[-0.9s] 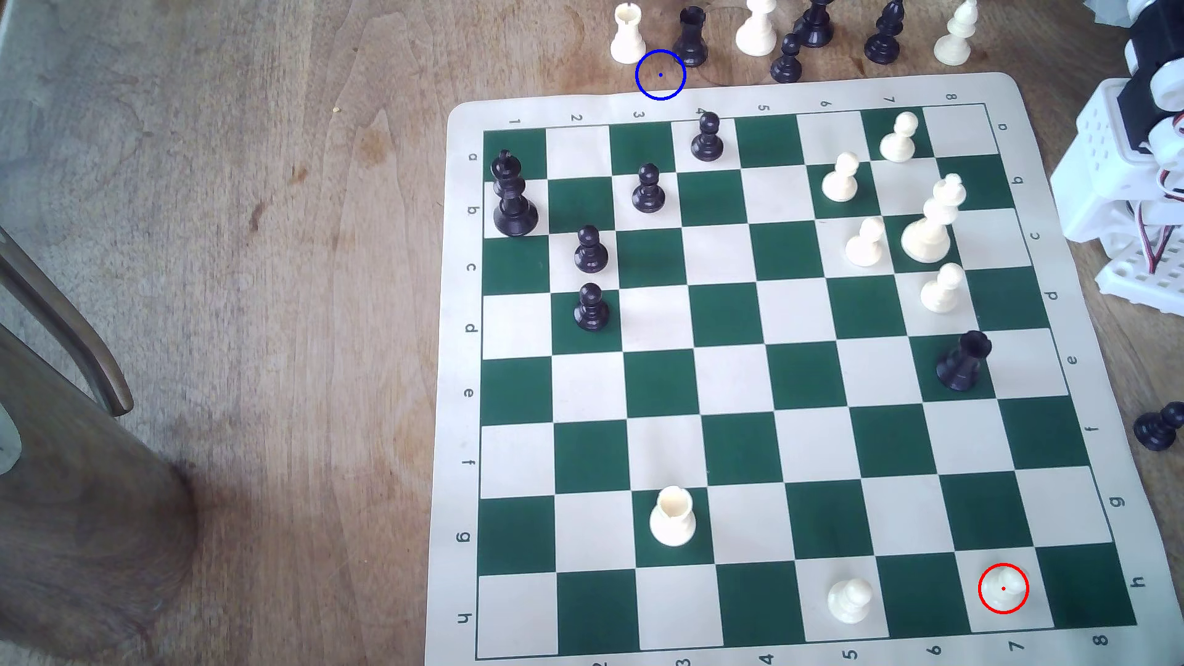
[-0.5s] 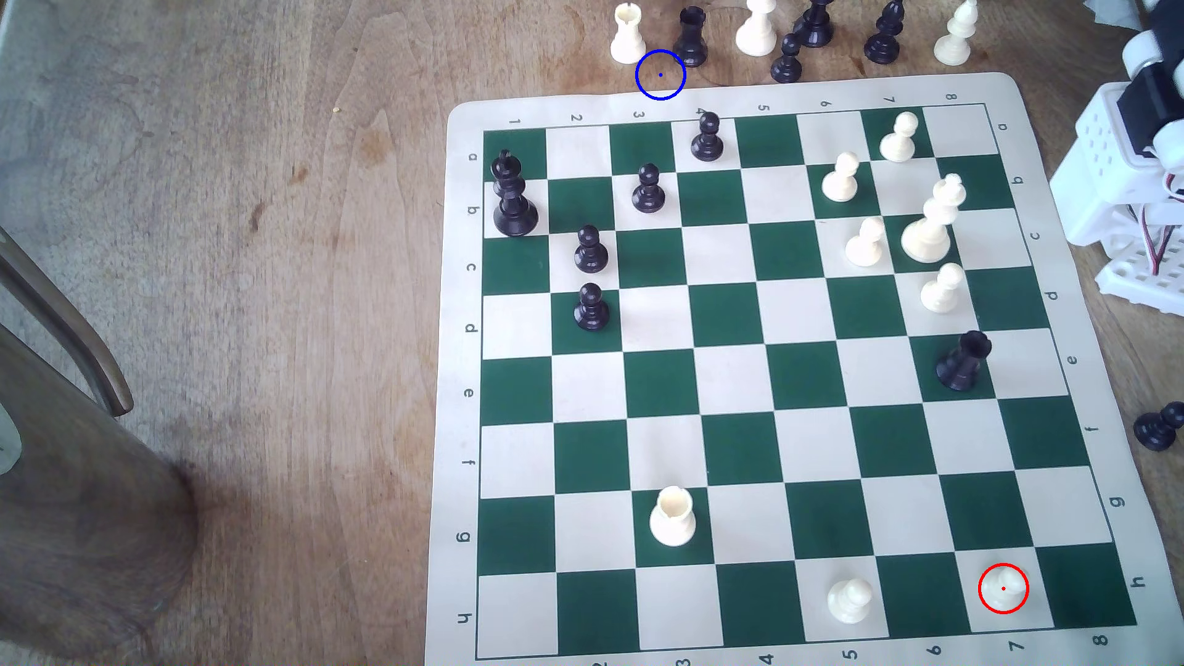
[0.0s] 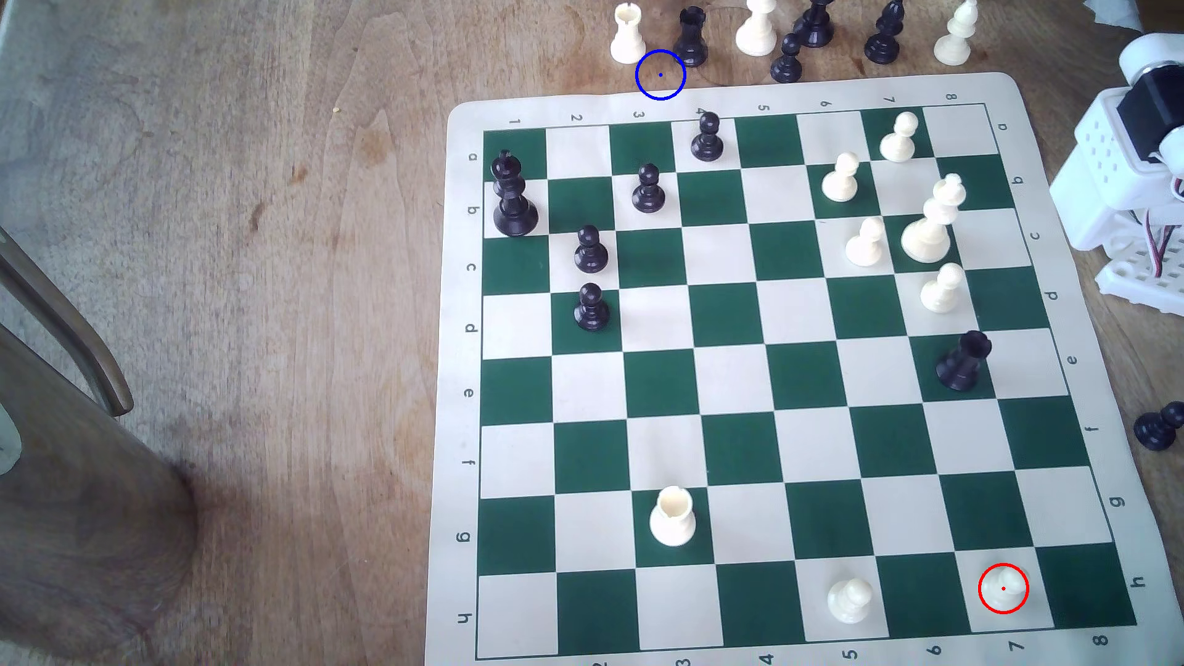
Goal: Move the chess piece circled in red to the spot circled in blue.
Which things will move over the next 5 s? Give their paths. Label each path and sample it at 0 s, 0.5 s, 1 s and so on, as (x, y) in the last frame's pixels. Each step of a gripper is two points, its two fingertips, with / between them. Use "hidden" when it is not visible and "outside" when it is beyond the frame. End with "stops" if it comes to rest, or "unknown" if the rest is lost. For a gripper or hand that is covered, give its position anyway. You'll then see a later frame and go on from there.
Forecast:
gripper: outside outside (1073, 88)/(1072, 88) (1078, 424)/(1076, 423) (1095, 603)/(1071, 588) (1066, 625)/(1001, 584) (1035, 612)/(980, 577) (994, 591)/(946, 558) (995, 577)/(952, 549) (999, 591)/(963, 567) (1007, 592)/(971, 568)

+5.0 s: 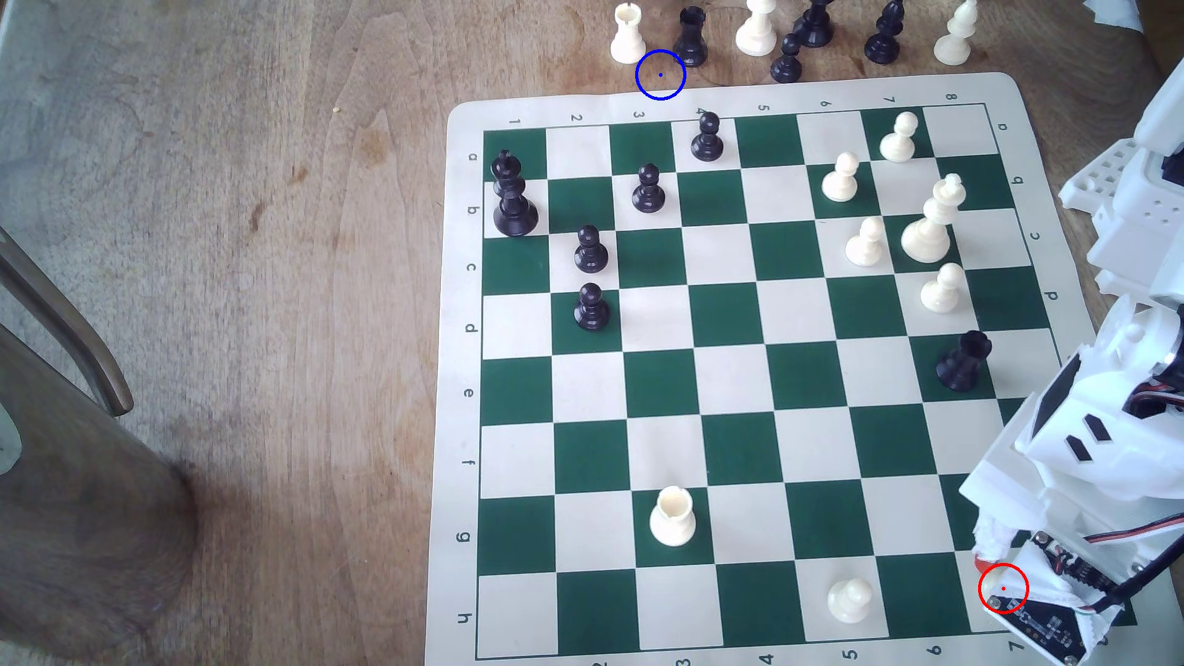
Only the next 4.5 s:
white pawn: (1003, 588) (1003, 588) (1003, 588) (949, 537) (831, 281) (757, 142) (707, 77) (686, 71) (674, 73) (662, 74)
gripper: (1007, 592)/(971, 568) (1005, 596)/(978, 578) (1008, 596)/(996, 588) (951, 539)/(939, 529) (833, 287)/(826, 275) (749, 119)/(747, 108) (699, 70)/(701, 61) (691, 84)/(693, 75) (671, 65)/(674, 57) (665, 72)/(667, 63)

